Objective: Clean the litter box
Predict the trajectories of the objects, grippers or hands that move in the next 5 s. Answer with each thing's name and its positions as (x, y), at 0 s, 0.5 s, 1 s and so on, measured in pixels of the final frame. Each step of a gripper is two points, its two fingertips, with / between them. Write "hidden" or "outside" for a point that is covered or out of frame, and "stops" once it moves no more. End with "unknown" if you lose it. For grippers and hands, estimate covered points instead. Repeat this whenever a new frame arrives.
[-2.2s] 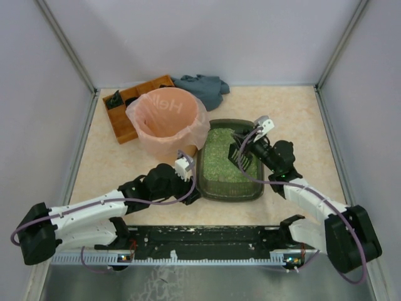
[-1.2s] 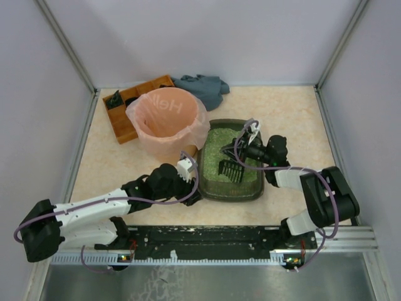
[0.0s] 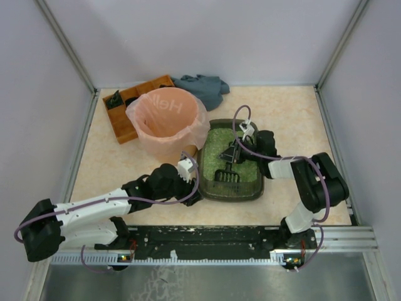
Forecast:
black slotted litter scoop: (228, 169) (227, 166) (228, 162) (230, 156) (239, 148) (242, 146) (242, 146) (242, 147) (243, 144) (245, 116) (204, 88)
small pale green litter clump: hidden (219, 181) (220, 176) (221, 166) (227, 155) (230, 149) (230, 148) (229, 147) (230, 143) (231, 114) (193, 87)
larger pale green litter clump: hidden hidden (230, 180) (230, 172) (234, 162) (235, 157) (234, 156) (232, 154) (233, 150) (233, 122) (195, 95)
robot's right gripper: (217, 157)/(218, 156) (216, 150)/(217, 151) (218, 143)/(219, 143) (222, 133)/(223, 133) (237, 124)/(237, 125) (259, 121)/(259, 122) (253, 127)/(254, 128) (255, 124)/(256, 125) (257, 120)/(257, 121) (263, 91)/(263, 92) (221, 61)/(222, 62)

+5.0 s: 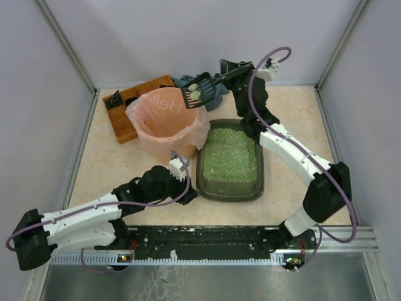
black slotted litter scoop: (204, 88) (186, 99) (179, 95) (201, 108) (246, 133) (242, 151) (237, 151) stops
larger pale green litter clump: (195, 95) (173, 117) hidden hidden hidden hidden hidden hidden hidden hidden hidden
robot's left gripper: (191, 188)/(199, 194) (189, 190)/(197, 196) (189, 190)/(197, 195) (188, 187)/(196, 193) (188, 189)/(196, 194) (188, 189)/(197, 195) (188, 189)/(196, 194) (188, 189)/(196, 194) (188, 188)/(196, 194) (182, 185)/(193, 191) (159, 173)/(177, 178)
robot's right gripper: (222, 61)/(223, 62) (177, 72)/(179, 71) (154, 75)/(156, 73) (194, 55)/(197, 53) (248, 103)/(250, 102) (242, 123)/(244, 123) (233, 126)/(235, 126) (229, 129)/(231, 129) (230, 135)/(244, 134) (242, 129)/(261, 128) (257, 168)/(274, 170)

